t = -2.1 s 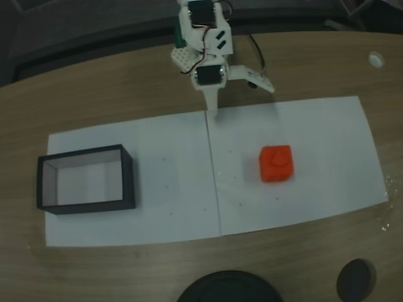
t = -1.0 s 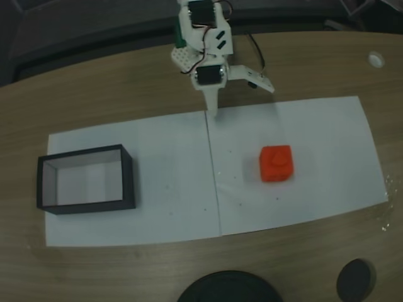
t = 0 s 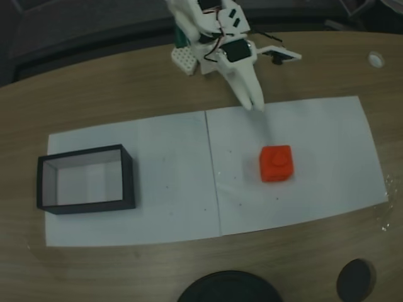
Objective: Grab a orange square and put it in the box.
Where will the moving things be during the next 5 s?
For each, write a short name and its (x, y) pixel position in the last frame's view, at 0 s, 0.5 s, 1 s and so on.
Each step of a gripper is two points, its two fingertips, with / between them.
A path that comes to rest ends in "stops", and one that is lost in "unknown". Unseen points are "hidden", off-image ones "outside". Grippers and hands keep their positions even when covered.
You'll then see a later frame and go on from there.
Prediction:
orange block: (276, 164) (276, 164) (276, 164) (276, 165) (274, 168) (269, 173) (268, 174) (269, 174) (268, 173) (268, 172) (260, 171)
gripper: (257, 110)/(252, 111) (276, 108)/(262, 105) (281, 145)/(265, 126) (277, 153)/(262, 131) (282, 159)/(266, 137) (286, 163)/(270, 142) (280, 170)/(263, 149) (277, 171)/(261, 150) (277, 165)/(260, 144) (268, 163)/(253, 142) (275, 166)/(259, 145)

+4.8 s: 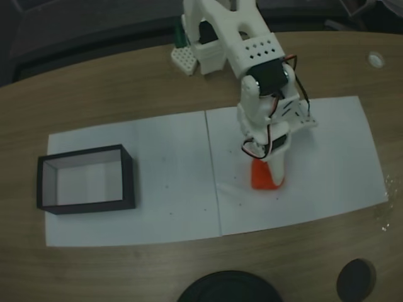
orange block: (268, 172) (247, 171) (227, 170) (184, 171) (126, 173) (81, 177) (91, 185) (95, 188) stops
gripper: (266, 167)/(252, 145) (278, 173)/(269, 161) (257, 173)/(249, 160) (135, 174)/(134, 161) (63, 169)/(68, 158) (70, 175)/(80, 157) (95, 162)/(95, 161) (204, 105)/(204, 105) (221, 52)/(221, 52) (211, 72)/(211, 72) (208, 126)/(208, 126)

